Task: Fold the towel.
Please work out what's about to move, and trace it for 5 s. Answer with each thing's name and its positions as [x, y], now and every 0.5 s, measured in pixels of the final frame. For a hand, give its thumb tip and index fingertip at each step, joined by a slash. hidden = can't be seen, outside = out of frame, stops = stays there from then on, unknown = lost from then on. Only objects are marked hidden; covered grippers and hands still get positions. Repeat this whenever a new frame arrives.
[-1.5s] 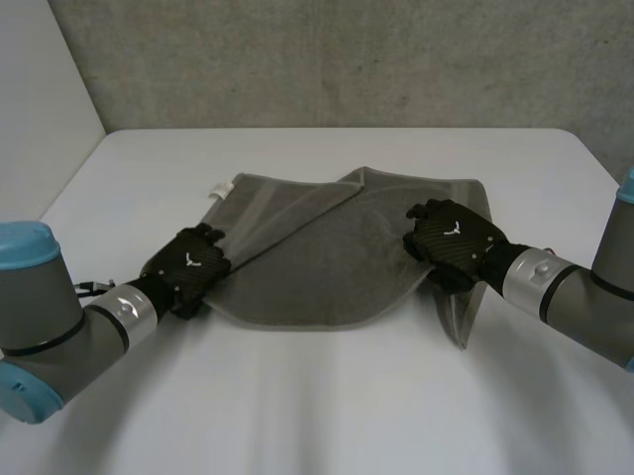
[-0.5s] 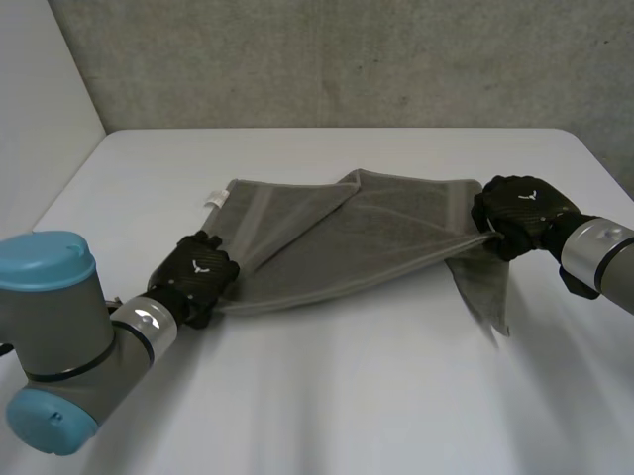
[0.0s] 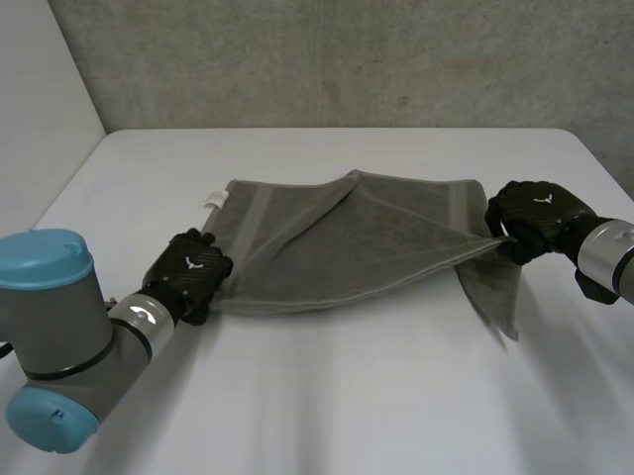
gray towel: [356, 242] [358, 245] [360, 247] [361, 250] [361, 250] [358, 245] [355, 238] [357, 274] [337, 110] [319, 187] [329, 266]
left hand: [212, 305]/[230, 267] [206, 290]/[220, 257] [200, 275]/[211, 246] [196, 263]/[204, 237] [198, 264]/[206, 237] [181, 256]/[187, 230] [158, 246]/[162, 222] [188, 291]/[198, 269] [160, 62]/[165, 35] [169, 199]/[176, 170] [158, 276]/[172, 250]
right hand: [502, 249]/[494, 230] [499, 275]/[498, 236] [496, 301]/[501, 242] [491, 324]/[502, 251] [478, 337]/[490, 267] [481, 313]/[490, 261] [487, 280]/[492, 249] [505, 319]/[482, 289] [514, 53]/[501, 32] [460, 215]/[440, 187] [485, 315]/[458, 291]

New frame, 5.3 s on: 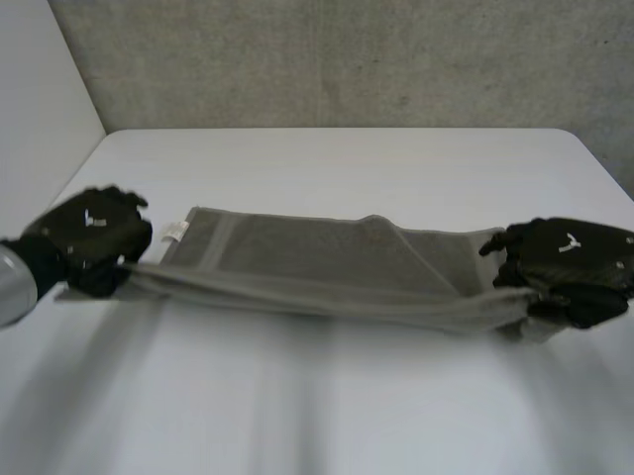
gray towel: [335, 272] [343, 264] stops
left hand: [127, 275]/[144, 249] [207, 206]/[220, 176] [205, 229]/[222, 171] [204, 241]/[223, 172] [203, 253]/[222, 180] [200, 270]/[219, 192] [201, 286]/[222, 208] [203, 294]/[224, 217] [204, 296]/[225, 218] stops
right hand: [528, 309]/[498, 283] [479, 236]/[461, 211] [485, 261]/[447, 203] [487, 261]/[450, 188] [497, 269]/[464, 193] [513, 285]/[480, 205] [529, 281]/[497, 201] [533, 300]/[518, 233] [529, 316]/[525, 259] [524, 318]/[521, 265] [518, 321]/[518, 271]

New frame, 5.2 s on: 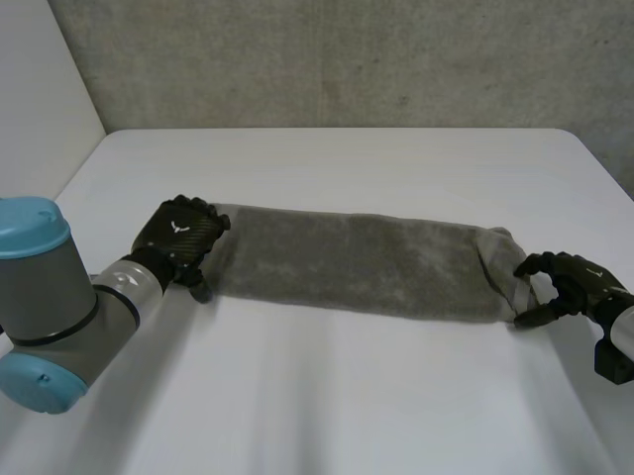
gray towel: [345, 263] [356, 261] [393, 262] [398, 263] [381, 266] [364, 269] [350, 271] [346, 272] [345, 272] [371, 280] [404, 291]
left hand: [205, 299]/[227, 222] [204, 298]/[225, 220] [197, 291]/[220, 208] [201, 282]/[225, 196] [237, 288]/[258, 201] [273, 294]/[291, 207] [294, 293]/[303, 206] [253, 281]/[260, 192] [269, 281]/[281, 187] [272, 282]/[284, 187] [267, 283]/[279, 188]
right hand: [516, 322]/[516, 273] [557, 289]/[548, 263] [581, 245]/[582, 220] [473, 176]/[467, 149] [453, 237]/[441, 204] [432, 297]/[416, 258] [418, 343]/[399, 305] [427, 329]/[414, 300] [442, 319]/[438, 285] [466, 295]/[463, 261] [492, 268]/[487, 235]

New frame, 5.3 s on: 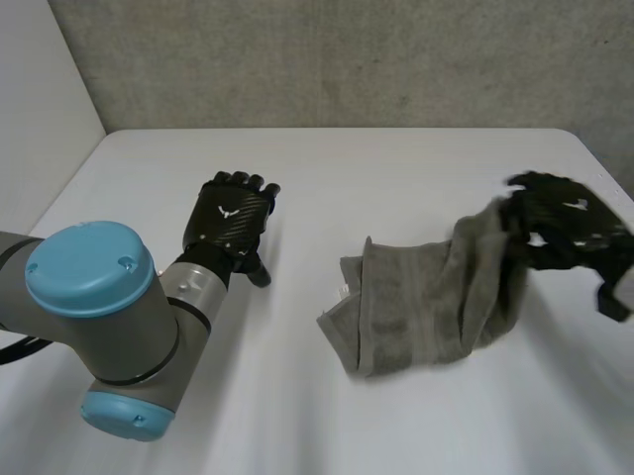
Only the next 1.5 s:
gray towel: [424, 297] [394, 310] [383, 315] [384, 316]
left hand: [265, 283]/[275, 188] [267, 277]/[278, 181] [285, 294]/[296, 198] [319, 352]/[329, 257]
right hand: [508, 251]/[502, 220] [403, 334]/[379, 276] [395, 353]/[351, 260] [426, 335]/[396, 251]

